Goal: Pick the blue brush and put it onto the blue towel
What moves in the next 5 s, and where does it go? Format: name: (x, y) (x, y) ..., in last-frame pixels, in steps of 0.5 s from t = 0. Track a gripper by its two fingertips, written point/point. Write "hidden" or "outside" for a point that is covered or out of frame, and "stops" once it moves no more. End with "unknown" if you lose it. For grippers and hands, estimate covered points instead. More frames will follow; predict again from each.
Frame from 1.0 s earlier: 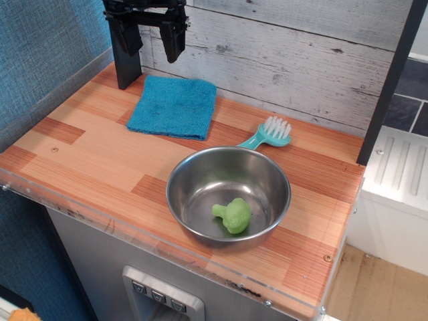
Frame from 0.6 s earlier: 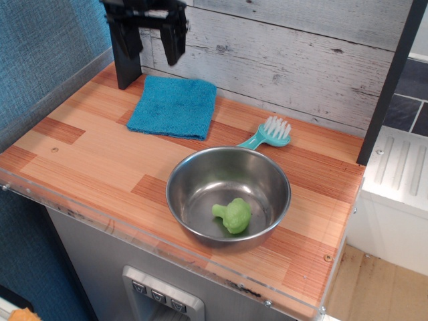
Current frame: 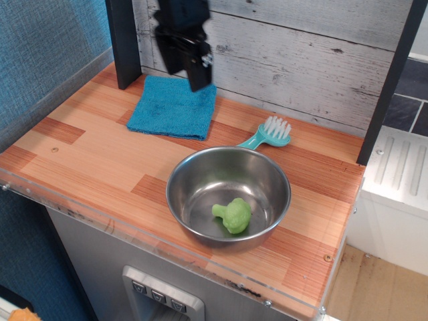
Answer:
light blue brush: (257, 140) (257, 140) (257, 140) (261, 146) (259, 142) (258, 141) (260, 130) (215, 96) (170, 63) (165, 76) (159, 89)
black robot gripper: (173, 73)/(199, 90) (221, 98)/(240, 122) (251, 131)/(271, 156) (249, 133)/(269, 158) (251, 133)/(267, 154) (251, 134)/(266, 154) (254, 120)/(269, 140) (216, 92)/(223, 108) (178, 64)/(177, 76) (172, 76)/(170, 89) (166, 88)/(163, 101)

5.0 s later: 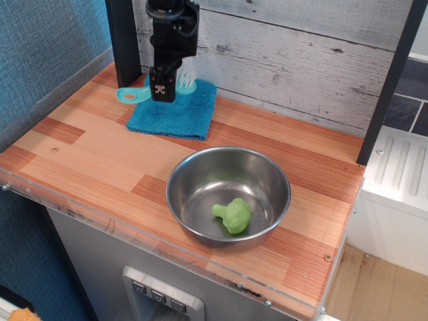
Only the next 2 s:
light blue brush: (159, 89) (160, 105) (160, 114) stops
black robot gripper: (166, 88)/(163, 101) (168, 103)/(164, 116) (169, 109)/(166, 126) (171, 94)/(167, 119) (167, 55)/(163, 76)

